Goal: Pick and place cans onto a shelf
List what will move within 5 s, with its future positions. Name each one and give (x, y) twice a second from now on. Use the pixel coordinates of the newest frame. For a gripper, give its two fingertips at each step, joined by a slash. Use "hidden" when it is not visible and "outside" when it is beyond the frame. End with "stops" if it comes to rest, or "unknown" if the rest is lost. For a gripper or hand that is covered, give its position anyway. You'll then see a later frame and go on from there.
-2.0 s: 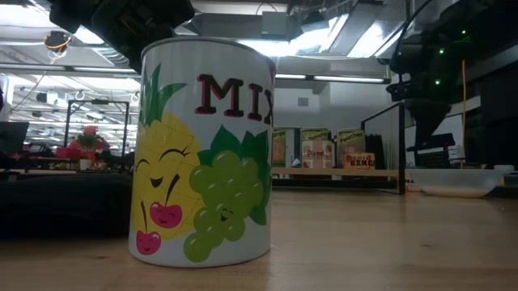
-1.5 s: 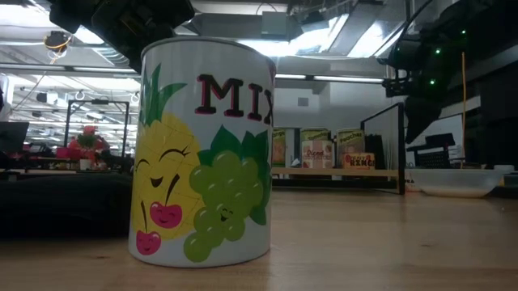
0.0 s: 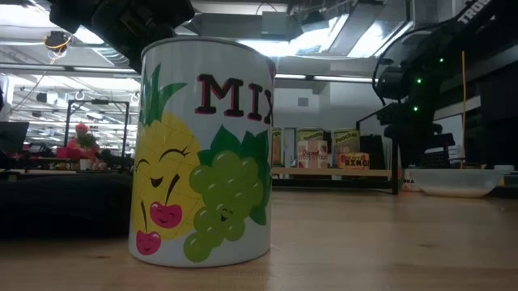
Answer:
small oranges can: (410, 179) (410, 179) (411, 178) (411, 170) (409, 129) (397, 97) (349, 100) (301, 104) (276, 124) (276, 144) (278, 150)
robot's right gripper: (405, 166)/(412, 164) (405, 167)/(412, 165) (410, 175)/(413, 173) (414, 168)/(414, 167) (409, 133)/(409, 133) (395, 81)/(395, 81) (346, 59)/(346, 59) (301, 84)/(301, 84) (273, 113)/(273, 113) (275, 133)/(275, 133) (275, 138)/(275, 138)

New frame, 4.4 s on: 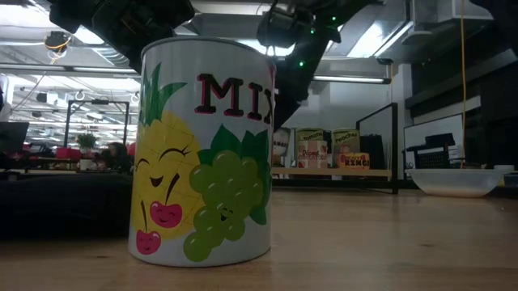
small oranges can: (276, 142) (278, 150) stops
robot's left gripper: (210, 88)/(208, 86) (210, 88)/(208, 86) (210, 88)/(208, 86) (210, 88)/(208, 86) (210, 88)/(208, 86) (216, 78)/(214, 75) (231, 20)/(230, 15) outside outside outside (231, 11)/outside
robot's right gripper: (274, 130)/(274, 130) (275, 138)/(275, 138) (275, 138)/(276, 138) (272, 137)/(273, 137) (274, 136)/(275, 136) (298, 74)/(298, 76) (360, 72)/(359, 75) (374, 78)/(372, 81) stops

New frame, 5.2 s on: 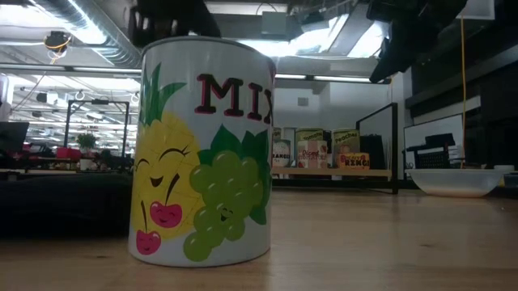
white mixed fruit can: (203, 152) (203, 152) (203, 152) (203, 152) (205, 151) (213, 145) (233, 124) (258, 95) (233, 128) (227, 140) (227, 144)
robot's left gripper: (218, 30)/outside (212, 85)/(226, 56) (208, 82)/(222, 54) (212, 84)/(225, 57) (200, 126)/(213, 102) (221, 122)/(222, 120) (252, 74)/(252, 73) (262, 74)/(262, 74) (237, 105)/(237, 105) (233, 122)/(233, 122) (234, 128)/(234, 128)

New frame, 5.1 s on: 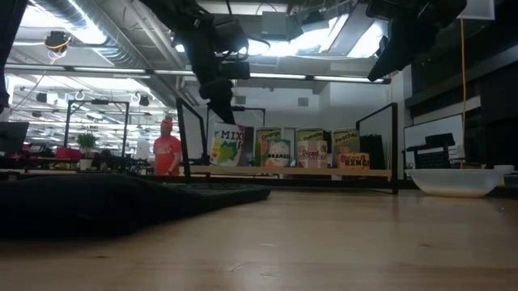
robot's left gripper: (235, 128)/(235, 128) (235, 128)/(235, 128) (232, 129)/(232, 130) (234, 126)/(234, 127) (239, 74)/(239, 74) (179, 3)/outside (149, 71)/(147, 69) (131, 68)/(128, 66) (125, 87)/(121, 85) (124, 68)/(119, 66) (127, 61)/(123, 59)

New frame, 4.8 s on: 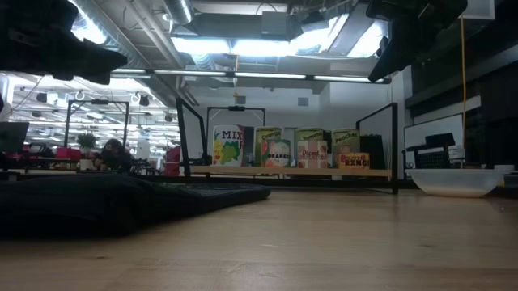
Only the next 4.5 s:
robot's right gripper: (373, 78)/(372, 80) (373, 78)/(371, 80) (386, 39)/(384, 43) (422, 18)/(418, 23) (439, 19)/(434, 24) (434, 18)/(429, 22) (412, 45)/(409, 49) (404, 69)/(402, 71) (409, 73)/(406, 76) (409, 73)/(406, 76)

